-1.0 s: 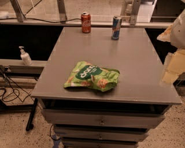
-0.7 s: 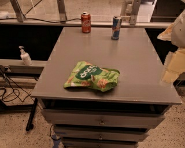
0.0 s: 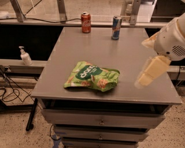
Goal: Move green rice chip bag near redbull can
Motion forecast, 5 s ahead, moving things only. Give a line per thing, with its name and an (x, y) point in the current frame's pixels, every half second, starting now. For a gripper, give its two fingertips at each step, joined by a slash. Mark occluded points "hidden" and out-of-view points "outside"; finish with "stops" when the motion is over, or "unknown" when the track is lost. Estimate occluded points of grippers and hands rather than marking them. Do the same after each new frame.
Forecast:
green rice chip bag: (92, 77) (92, 77) (92, 77) (93, 74) (94, 71) (95, 67) (98, 61) (104, 55) (118, 52) (131, 50) (140, 45)
robot gripper: (138, 86)/(142, 43) (113, 91)/(121, 51) (93, 94)/(101, 57) (94, 87)/(100, 58) (95, 81)/(99, 59) (96, 74)/(99, 57) (98, 67)/(102, 50) (104, 61)/(108, 45) (116, 58)/(121, 43) (129, 54)/(133, 41) (138, 48)/(142, 36)

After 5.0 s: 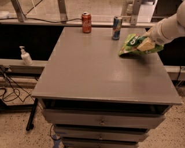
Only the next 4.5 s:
green rice chip bag: (140, 45) (143, 41) (142, 39) (137, 39) (132, 38) (132, 38) stops
Red Bull can: (116, 28) (116, 28) (116, 28) (116, 28) (114, 27) (113, 27) stops
robot gripper: (138, 48)/(142, 36) (140, 44)/(144, 34) (139, 41)/(144, 33) (134, 40)/(139, 32) (130, 40)/(135, 32) (129, 40)/(134, 31) (128, 42)/(135, 31) (128, 46)/(139, 26) (132, 46)/(146, 22) (137, 44)/(152, 13)

